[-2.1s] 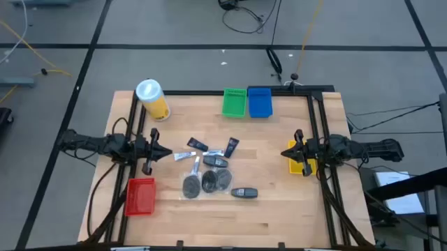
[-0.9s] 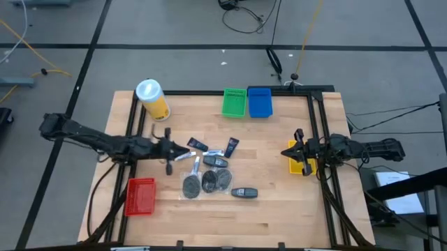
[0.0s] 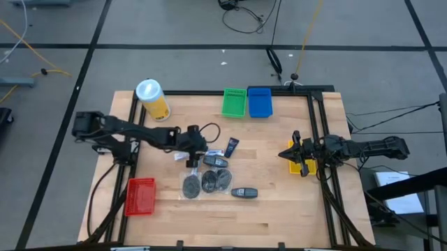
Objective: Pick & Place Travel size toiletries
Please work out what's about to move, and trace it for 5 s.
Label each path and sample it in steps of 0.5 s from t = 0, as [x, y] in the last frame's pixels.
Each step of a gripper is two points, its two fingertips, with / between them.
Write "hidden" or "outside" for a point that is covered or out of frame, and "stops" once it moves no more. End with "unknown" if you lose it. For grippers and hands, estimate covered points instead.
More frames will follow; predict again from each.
dark navy tube: hidden hidden hidden [181, 163] hidden hidden hidden hidden [146, 200] stops
robot's left gripper: [205, 143]/[204, 154] [203, 146]/[203, 152] [202, 145]/[203, 147] [185, 166]/[186, 167] [149, 187]/[152, 188] [143, 195]/[148, 197] [145, 187]/[156, 193] [183, 157]/[189, 168] [196, 154]/[201, 163] [205, 160]/[210, 168] [207, 162]/[212, 170]
robot's right gripper: [279, 156]/[279, 156] [279, 156]/[278, 156] [278, 156]/[278, 156] [278, 154]/[278, 154] [278, 153]/[278, 153] [280, 151]/[280, 151] [279, 153]/[279, 153] [268, 161]/[267, 159] [252, 193]/[248, 179] [247, 200]/[246, 185] [247, 195]/[248, 186]

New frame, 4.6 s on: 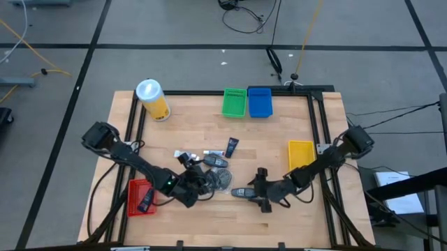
dark gray bottle: [244, 192] [242, 190] [285, 168] hidden hidden hidden [294, 158] stops
robot's left gripper: [206, 160]/[211, 169] [207, 162]/[212, 170] [207, 162]/[212, 171] [207, 164]/[212, 173] [207, 164]/[212, 173] [210, 165]/[214, 174] [219, 165]/[223, 174] [221, 154]/[225, 163] [220, 144]/[225, 152] [226, 151]/[230, 160] [232, 140]/[237, 147]
robot's right gripper: [247, 199]/[247, 185] [248, 195]/[249, 186] [294, 171]/[300, 165] [301, 160]/[309, 156] [293, 159]/[302, 154] [286, 156]/[294, 149] [251, 177]/[251, 165] [248, 181]/[247, 170] [252, 184]/[251, 174] stops

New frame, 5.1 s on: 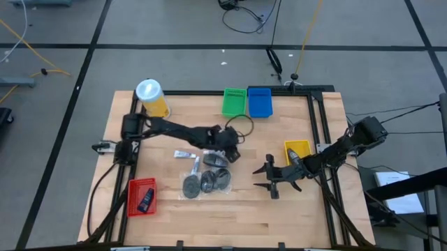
robot's left gripper: [231, 141]/[236, 148] [229, 147]/[233, 153] [226, 150]/[227, 152] [170, 193]/[173, 195] [140, 208]/[143, 209] [135, 202]/[142, 204] [144, 178]/[154, 181] [194, 164]/[198, 171] [227, 156]/[228, 164] [221, 163]/[220, 172] [219, 165]/[218, 178]

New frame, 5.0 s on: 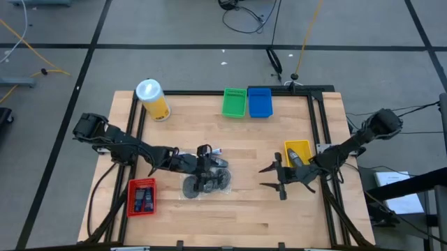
dark gray bottle: [215, 161] [217, 161] [221, 161] [223, 160] [223, 160] [223, 160] [223, 160] [232, 163] [239, 166] stops
robot's left gripper: [219, 165]/[218, 178] [214, 161]/[213, 173] [219, 163]/[218, 175] [222, 165]/[221, 174] [228, 167]/[228, 170] [227, 155]/[226, 162] [223, 150]/[219, 163] [231, 158]/[229, 166] [238, 161]/[236, 171] [239, 159]/[238, 169] [239, 161]/[237, 174]
robot's right gripper: [260, 182]/[259, 172] [258, 183]/[258, 173] [258, 183]/[258, 173] [258, 183]/[258, 173] [257, 181]/[257, 170] [252, 182]/[253, 170] [253, 186]/[252, 172] [251, 178]/[252, 165] [240, 171]/[242, 156] [237, 171]/[238, 158] [240, 169]/[241, 160]

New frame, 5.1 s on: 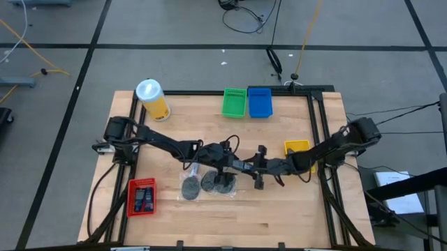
dark gray bottle: [241, 166] hidden hidden hidden hidden [302, 156] stops
robot's left gripper: [239, 160]/[237, 175] [230, 150]/[232, 168] [229, 157]/[230, 175] [228, 157]/[230, 175] [228, 157]/[230, 174] [225, 157]/[227, 172] [209, 159]/[212, 172] [209, 150]/[213, 160] [208, 151]/[208, 159] [213, 146]/[213, 153] [205, 139]/[206, 151]
robot's right gripper: [242, 169]/[243, 160] [285, 154]/[291, 148] [300, 154]/[308, 149] [299, 157]/[307, 151] [293, 159]/[301, 152] [256, 171]/[256, 161] [253, 179]/[251, 169] stops

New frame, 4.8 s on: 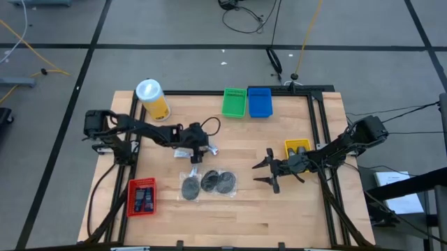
small white toothpaste tube: [210, 148] [210, 148] [220, 130] [231, 107] [238, 93] hidden hidden [236, 103] stops
robot's left gripper: [207, 139]/[207, 151] [207, 143]/[206, 152] [227, 142]/[227, 142] [241, 106]/[241, 106] [237, 101]/[238, 101] [234, 105]/[237, 107] [234, 109]/[238, 115] [219, 145]/[221, 153] [187, 153]/[190, 158] [187, 155]/[188, 161] [186, 148]/[188, 159]

